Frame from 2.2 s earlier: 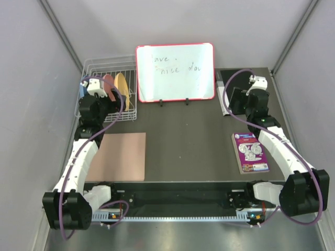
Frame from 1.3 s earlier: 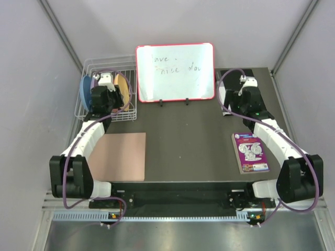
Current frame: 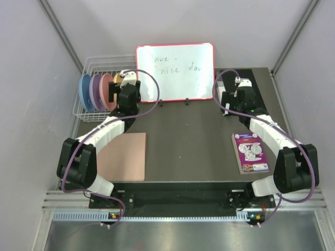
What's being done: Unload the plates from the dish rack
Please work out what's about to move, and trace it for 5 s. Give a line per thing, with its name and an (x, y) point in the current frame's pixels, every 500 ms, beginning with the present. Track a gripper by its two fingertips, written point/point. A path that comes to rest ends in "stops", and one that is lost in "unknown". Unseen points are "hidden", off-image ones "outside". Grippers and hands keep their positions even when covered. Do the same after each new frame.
yellow plate: (121, 92) hidden hidden (123, 81) (145, 88) (166, 106) (170, 112) (179, 118) (187, 128) (188, 140) (188, 140)
robot's left gripper: (112, 91)/(129, 90) (108, 91)/(117, 90) (113, 95)/(115, 94) (106, 87)/(108, 87) (132, 91)/(135, 90) (154, 114)/(156, 114) (156, 116)/(158, 115) (149, 117)/(165, 114) (117, 107)/(136, 103) (97, 105)/(113, 99) (101, 98)/(103, 97)
robot's right gripper: (222, 107)/(240, 108) (222, 109)/(240, 110) (221, 111)/(239, 111) (221, 110)/(239, 111) (198, 107)/(213, 106) (183, 113)/(195, 111) (185, 113)/(185, 113) (195, 116)/(195, 116) (208, 134)/(208, 134) (204, 137)/(208, 137) (207, 135)/(213, 134)

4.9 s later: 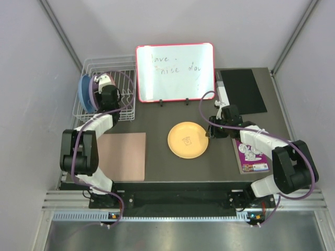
pink plate: (108, 93) (107, 90) (112, 82) (147, 86) (174, 111) (183, 116) (192, 128) (190, 139) stops
robot's left gripper: (100, 99)/(106, 97) (99, 98)/(101, 98) (102, 91)/(103, 91) (133, 95)/(135, 94) (160, 116)/(161, 116) (153, 118)/(168, 116) (113, 103)/(133, 101) (93, 107)/(112, 103) (87, 104)/(105, 99) (87, 100)/(97, 96) (90, 98)/(92, 98)
robot's right gripper: (207, 135)/(212, 134) (208, 135)/(215, 134) (208, 128)/(221, 128) (199, 114)/(211, 113) (190, 111)/(200, 110) (200, 114)/(200, 114) (211, 131)/(211, 131) (207, 137)/(209, 137) (208, 130)/(218, 130) (212, 125)/(223, 124) (211, 127)/(222, 127)

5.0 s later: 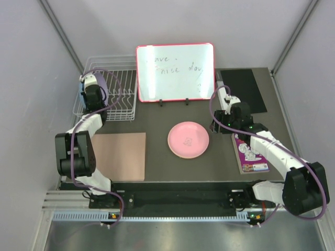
purple plate: (99, 92) (97, 90) (125, 88) (149, 91) (165, 104) (181, 116) (190, 131) (191, 138) (189, 141) stops
robot's left gripper: (90, 98)/(92, 98) (89, 98)/(91, 98) (96, 90)/(97, 89) (143, 108)/(144, 108) (158, 118)/(159, 118) (153, 119)/(164, 118) (117, 107)/(137, 104) (84, 104)/(103, 97) (75, 103)/(91, 95) (73, 101)/(86, 94) (80, 98)/(82, 97)
robot's right gripper: (211, 127)/(222, 127) (210, 126)/(221, 126) (207, 122)/(223, 122) (198, 111)/(210, 110) (190, 117)/(199, 115) (198, 116)/(198, 116) (209, 135)/(209, 135) (206, 137)/(209, 137) (205, 129)/(218, 127) (206, 126)/(220, 124) (206, 127)/(219, 125)

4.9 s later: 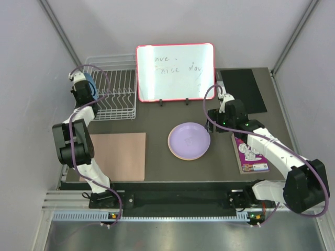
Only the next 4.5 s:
blue plate: (90, 91) hidden (95, 73) (141, 97) (171, 111) (180, 117) (188, 124) (190, 136) (190, 138) (189, 139)
robot's left gripper: (80, 98)/(81, 98) (80, 97)/(83, 97) (86, 87)/(89, 86) (133, 103)/(135, 103) (160, 118)/(163, 118) (167, 122)/(169, 122) (149, 119)/(165, 119) (130, 129)/(148, 129) (127, 129)/(146, 129) (127, 128)/(145, 129)
robot's right gripper: (206, 126)/(219, 125) (206, 127)/(219, 125) (206, 126)/(220, 125) (196, 115)/(209, 113) (191, 113)/(202, 112) (197, 117)/(197, 117) (208, 126)/(208, 126) (208, 135)/(208, 135) (205, 133)/(212, 132) (222, 119)/(240, 120)

